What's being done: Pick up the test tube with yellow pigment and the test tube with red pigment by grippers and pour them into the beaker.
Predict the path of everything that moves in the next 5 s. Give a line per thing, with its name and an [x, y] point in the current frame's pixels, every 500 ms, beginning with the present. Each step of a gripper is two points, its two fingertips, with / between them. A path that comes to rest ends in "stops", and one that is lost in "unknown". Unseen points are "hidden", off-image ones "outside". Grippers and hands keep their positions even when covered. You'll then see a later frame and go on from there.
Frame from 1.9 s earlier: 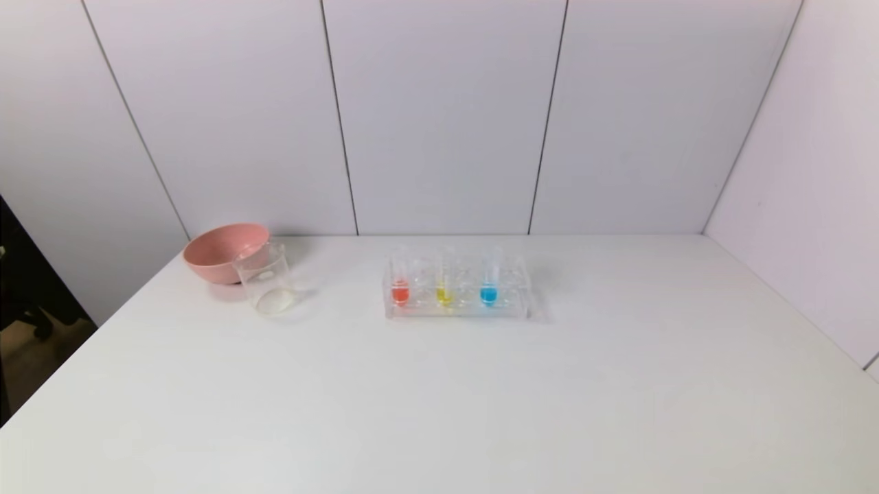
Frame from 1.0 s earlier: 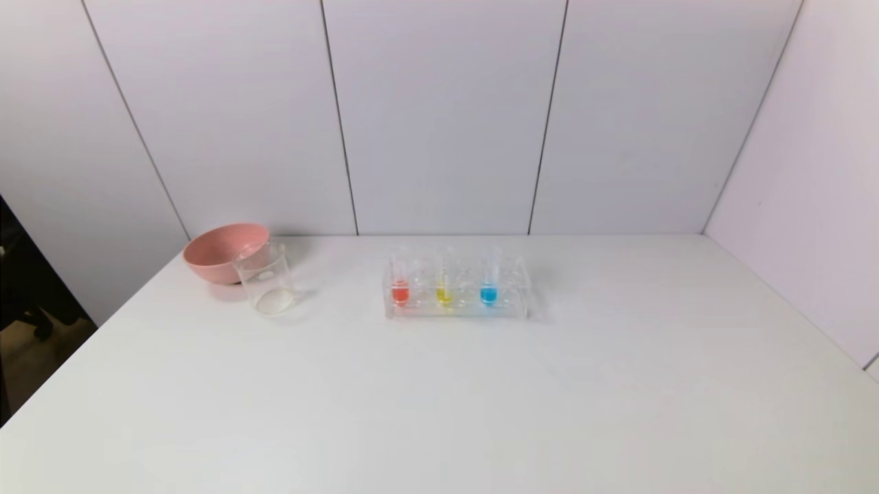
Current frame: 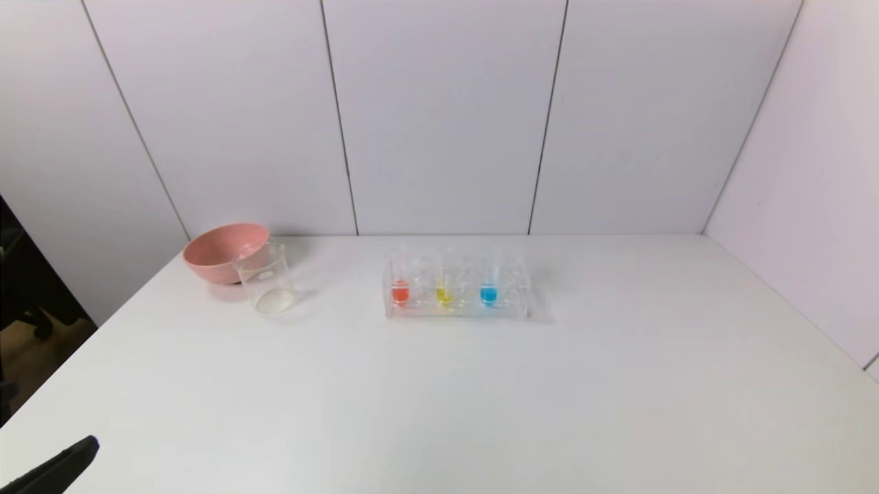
test tube with red pigment: [400, 279] [400, 279] [400, 279] [400, 279] hidden hidden hidden hidden hidden hidden [262, 250]
robot's left gripper: [3, 398]/[76, 438] [180, 328]/[235, 356] [312, 284]/[373, 299] [349, 257]/[412, 265] [362, 258]/[422, 262] [368, 257]/[426, 258] [386, 261]/[409, 261] [392, 260]/[405, 260] [389, 227]/[404, 228] [379, 212]/[394, 213] [268, 225]/[283, 228]

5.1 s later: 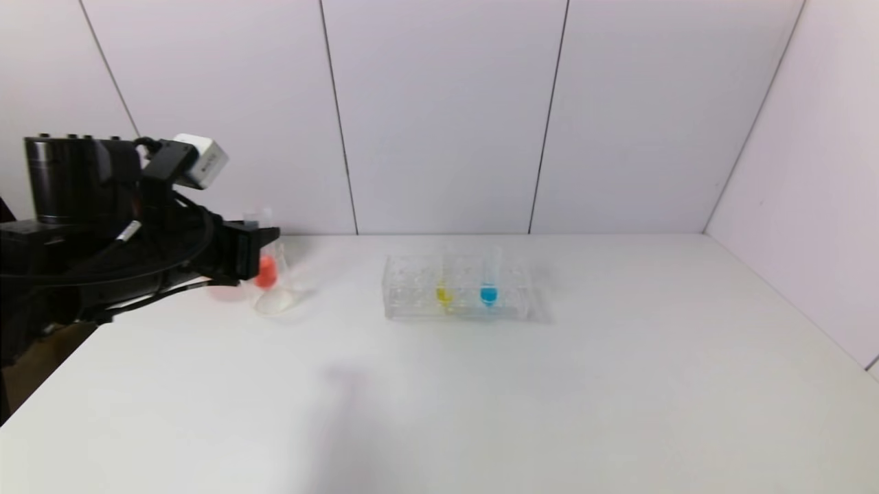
test tube with red pigment: [262, 250] [175, 264] [180, 254] [184, 253] [198, 254] [193, 254] [190, 252] [190, 249] [188, 245] stops
robot's left gripper: [247, 228]/[262, 231] [175, 240]/[186, 247] [186, 233]/[194, 241] [192, 233]/[198, 241] [212, 237]/[216, 247] [211, 238]/[215, 249] [210, 239]/[214, 251] [213, 234]/[216, 246] [208, 232]/[210, 245] [209, 232]/[211, 245] [202, 231]/[202, 244]

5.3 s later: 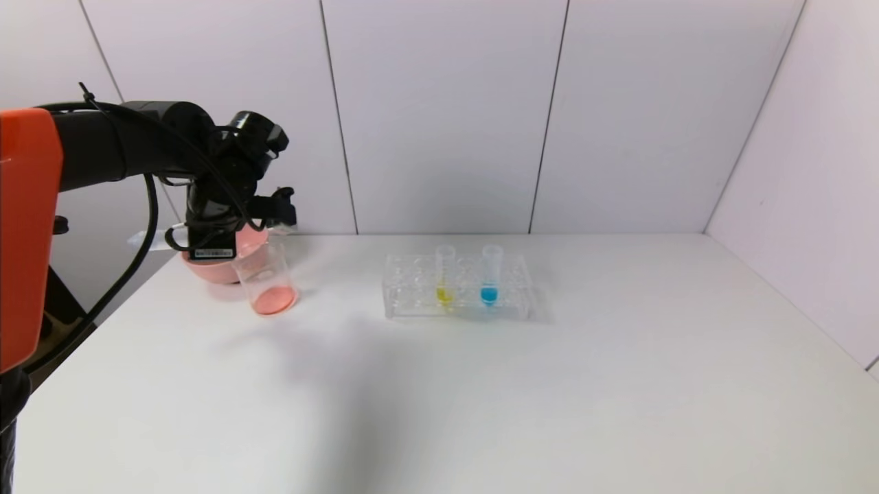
test tube with red pigment: [183, 239] [188, 218] [193, 198] [200, 200] [209, 217] [216, 231] [221, 242] [226, 253] stops
robot's left gripper: [203, 228]/[204, 242] [206, 203]/[215, 214] [179, 169]/[195, 169] [179, 160]/[195, 158] [200, 185]/[213, 183] [209, 199]/[222, 197] [197, 206]/[236, 199] [193, 209]/[251, 200] [236, 230]/[286, 234] [330, 288]/[382, 324] [388, 296]/[461, 319]

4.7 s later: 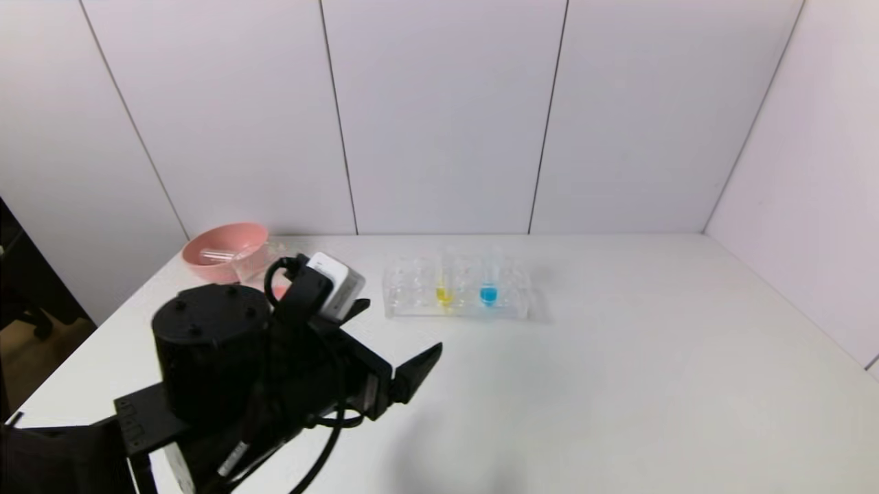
test tube with yellow pigment: [445, 279] hidden hidden hidden hidden hidden hidden hidden hidden [327, 260] [191, 286]
robot's left gripper: [367, 305]/[432, 343] [398, 283]/[471, 291] [414, 273]/[478, 276] [412, 248]/[471, 248] [414, 250]/[467, 250] [434, 251]/[449, 251] [435, 245]/[449, 245] [434, 209]/[450, 209] [424, 200]/[441, 201] [324, 220]/[339, 225] [185, 252]/[197, 257]

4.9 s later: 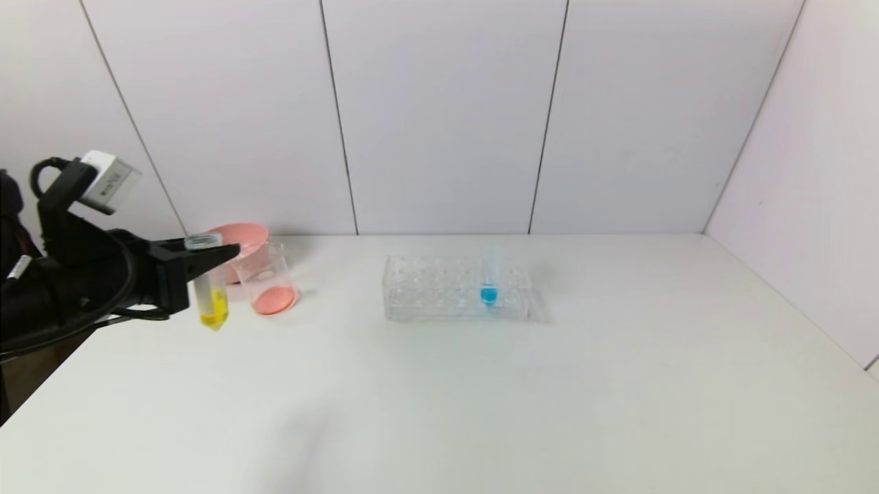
test tube with yellow pigment: [209, 281] [155, 290] [159, 267] [179, 256] [187, 250] [191, 249] [197, 250] [194, 252] [185, 257] [190, 259] [194, 255]
robot's left gripper: [215, 242]/[228, 247] [167, 249]/[178, 256] [179, 239]/[188, 247] [201, 232]/[209, 241] [216, 227]/[222, 237] [218, 231]/[224, 241] [228, 233]/[233, 244] [220, 235]/[225, 247] [212, 244]/[216, 256] stops

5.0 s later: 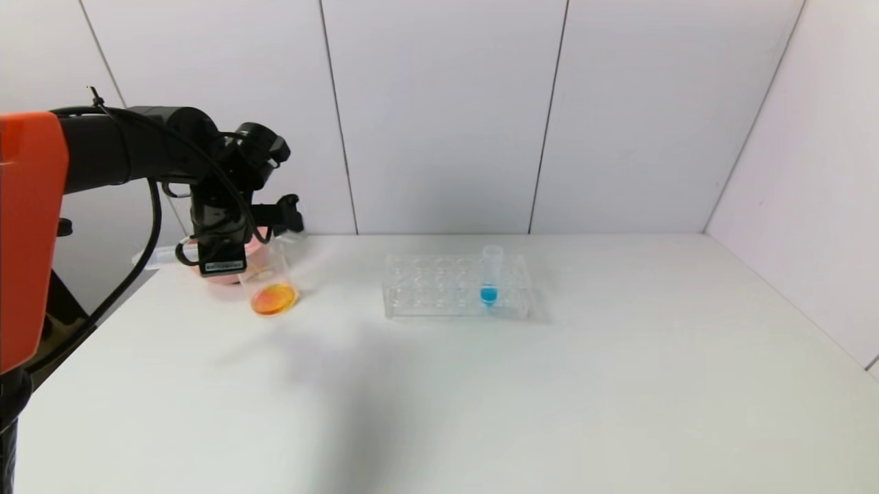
test tube with yellow pigment: [194, 255] [190, 253] [170, 243] [153, 228] [144, 214] [170, 217] [196, 219] [208, 227] [213, 246] [214, 255] [214, 255]
robot's left gripper: [216, 247]/[218, 261] [212, 243]/[214, 257] [201, 223]/[208, 235] [174, 188]/[190, 193] [128, 184]/[147, 183] [143, 184]/[160, 180] [177, 191]/[192, 188] [182, 199]/[206, 195] [164, 193]/[225, 182] [211, 163]/[274, 164] [136, 136]/[220, 151]

